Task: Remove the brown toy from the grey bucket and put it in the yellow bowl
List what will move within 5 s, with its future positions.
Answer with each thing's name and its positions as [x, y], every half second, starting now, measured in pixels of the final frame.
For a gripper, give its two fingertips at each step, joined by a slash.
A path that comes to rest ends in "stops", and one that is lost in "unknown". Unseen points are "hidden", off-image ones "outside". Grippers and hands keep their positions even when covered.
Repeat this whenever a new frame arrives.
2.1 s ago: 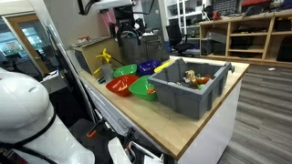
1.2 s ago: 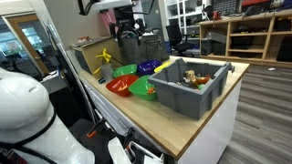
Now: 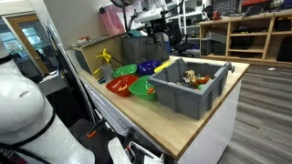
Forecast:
gripper: [171, 43]/[157, 44] [189, 40]/[174, 41] [200, 50]/[185, 50] [205, 53]/[190, 52] [205, 54]/[190, 53] [204, 63]/[189, 61] [205, 73]/[190, 70] [206, 75]/[192, 71] [205, 81]/[193, 76] [202, 84]/[191, 79] [203, 86]/[197, 83]

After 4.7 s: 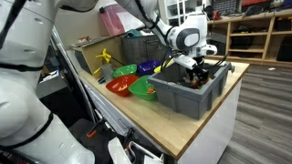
brown toy: [200, 82] [205, 82] [209, 81] [210, 79] [205, 64] [196, 52] [181, 50] [164, 56] [160, 62] [162, 66] [166, 68]
gripper: [201, 85]/[192, 80] [205, 86]/[202, 84] [207, 84]/[206, 84] [207, 84]/[207, 83] [201, 65]/[201, 65] [194, 53]/[193, 53] [178, 51]/[178, 51] [162, 56]/[161, 56] [154, 63]/[154, 63] [163, 67]/[162, 67] [169, 68]/[165, 67]

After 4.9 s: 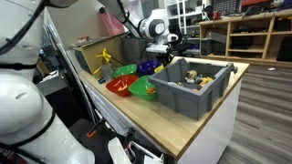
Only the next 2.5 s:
gripper: [167, 68]/[165, 68] [174, 64]/[166, 63] [173, 58]/[162, 57] [164, 53]/[154, 52] [160, 51]/[150, 50] [154, 42]/[143, 44]

